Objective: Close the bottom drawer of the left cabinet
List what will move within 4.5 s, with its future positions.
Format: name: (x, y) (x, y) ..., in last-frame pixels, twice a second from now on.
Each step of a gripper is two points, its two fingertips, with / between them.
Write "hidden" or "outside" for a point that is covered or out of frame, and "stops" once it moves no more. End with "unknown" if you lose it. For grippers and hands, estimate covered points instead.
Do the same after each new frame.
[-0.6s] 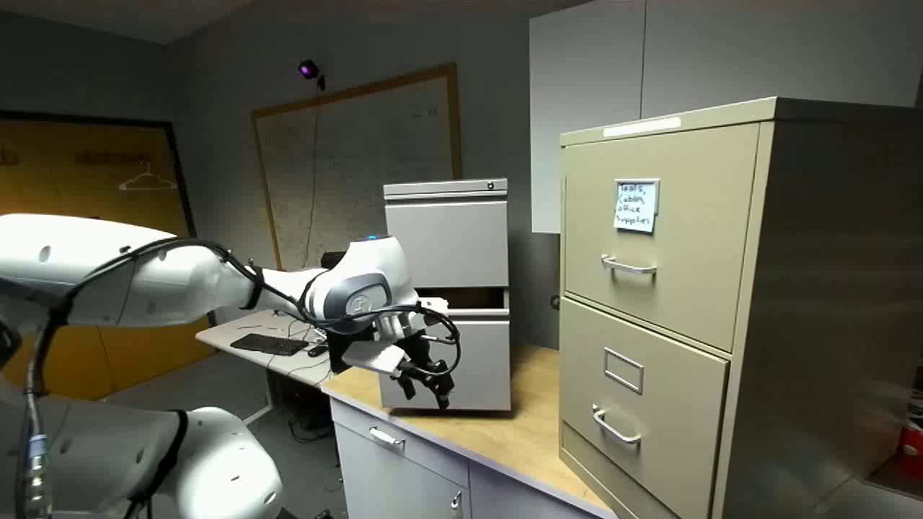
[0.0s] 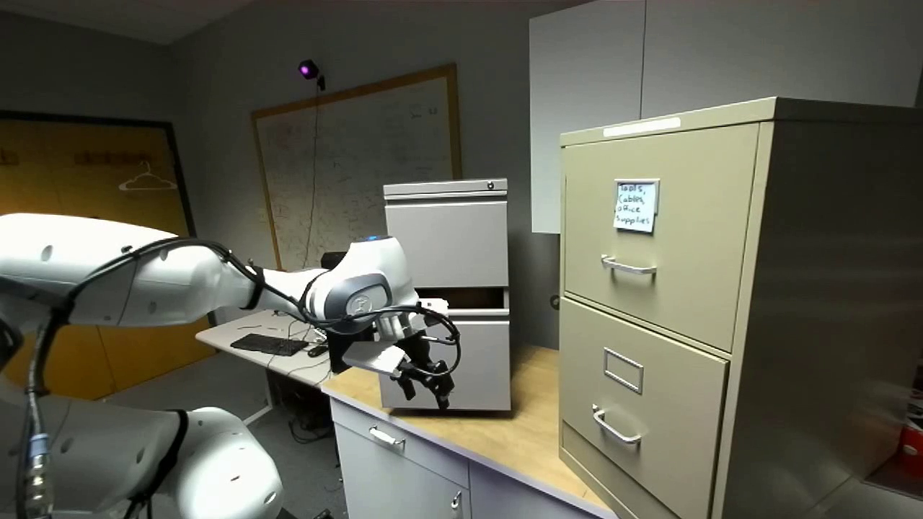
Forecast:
light gray cabinet drawer: (444, 358) (444, 358) (444, 358) (444, 357) (444, 354) (445, 351) (446, 345) (449, 339) (451, 335) (453, 332)
gripper: (444, 409)/(413, 399) (451, 397)/(420, 389) (467, 369)/(436, 362) (465, 355)/(451, 351) (460, 333)/(460, 333) (462, 328)/(462, 328) (464, 322)/(464, 322) (466, 316)/(465, 316) (467, 302)/(467, 302) (468, 298)/(468, 298)

